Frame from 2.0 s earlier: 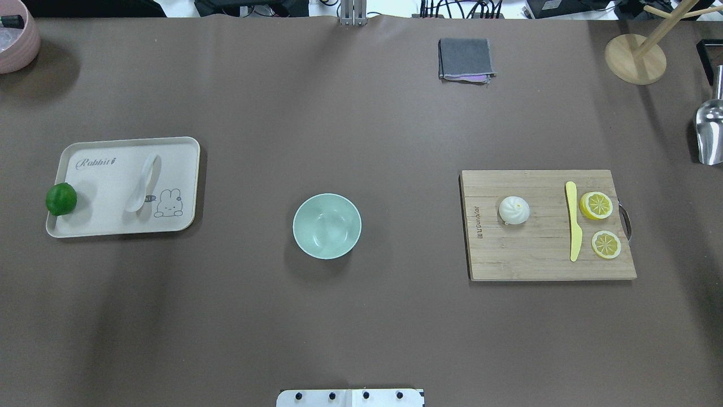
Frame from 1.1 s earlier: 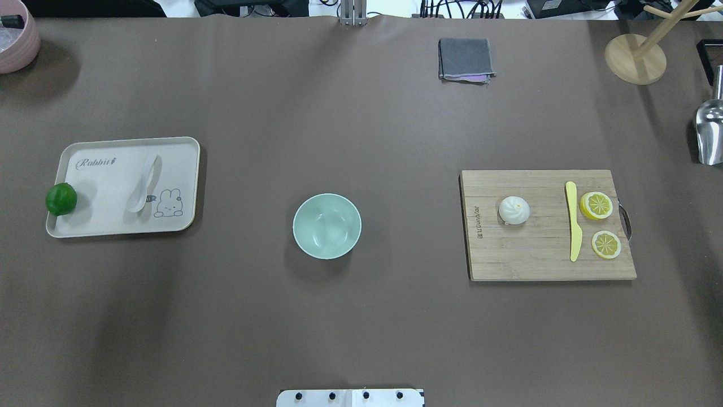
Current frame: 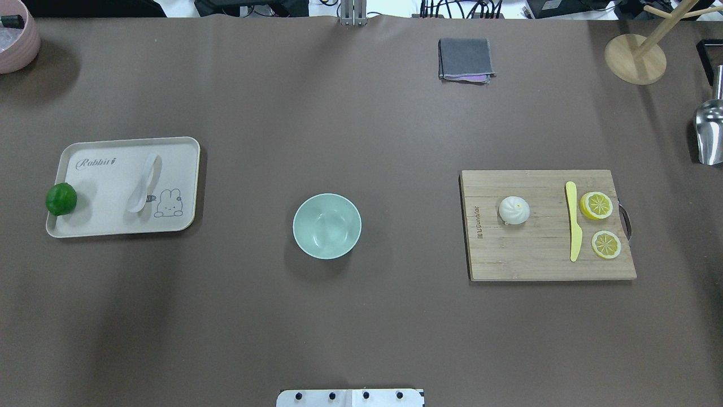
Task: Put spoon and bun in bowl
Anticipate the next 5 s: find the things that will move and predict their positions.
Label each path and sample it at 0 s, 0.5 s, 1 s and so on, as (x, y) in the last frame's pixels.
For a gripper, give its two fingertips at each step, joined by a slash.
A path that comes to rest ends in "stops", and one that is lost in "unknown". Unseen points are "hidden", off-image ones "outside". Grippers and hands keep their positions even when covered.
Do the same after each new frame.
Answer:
white ceramic spoon: (141, 187) (141, 187) (141, 187) (141, 187) (141, 187) (141, 187) (166, 192) (235, 208) (304, 224) (320, 225) (326, 221)
robot's left gripper: outside outside outside (68, 150)/(103, 158) (117, 160)/(144, 167) (136, 173)/(158, 179) (159, 173)/(165, 174) (245, 177)/(252, 178) (318, 206)/(325, 206) (329, 200)/(342, 200) (313, 191)/(354, 191)
robot's right gripper: outside outside (674, 168)/(713, 165) (592, 172)/(631, 170) (540, 185)/(578, 181) (536, 187)/(572, 183) (533, 185)/(570, 182) (513, 182)/(552, 178) (508, 184)/(546, 180) (508, 187)/(545, 183) (506, 203)/(537, 199)

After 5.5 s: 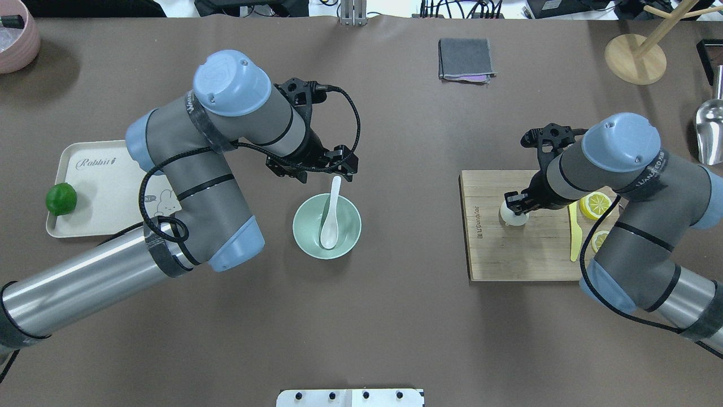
white steamed bun: (514, 210) (466, 202) (352, 210) (322, 241) stops
robot's left gripper: (306, 179)/(347, 178) (232, 158)/(272, 159) (133, 142)/(168, 148) (114, 138)/(149, 145) (96, 134)/(132, 140) outside/(36, 144) outside outside outside outside outside
robot's right gripper: (516, 209)/(521, 209) (466, 191)/(470, 191) (357, 206)/(361, 207) (319, 218)/(347, 222) (440, 185)/(485, 190) (599, 155)/(641, 148) (705, 155)/outside outside outside stops

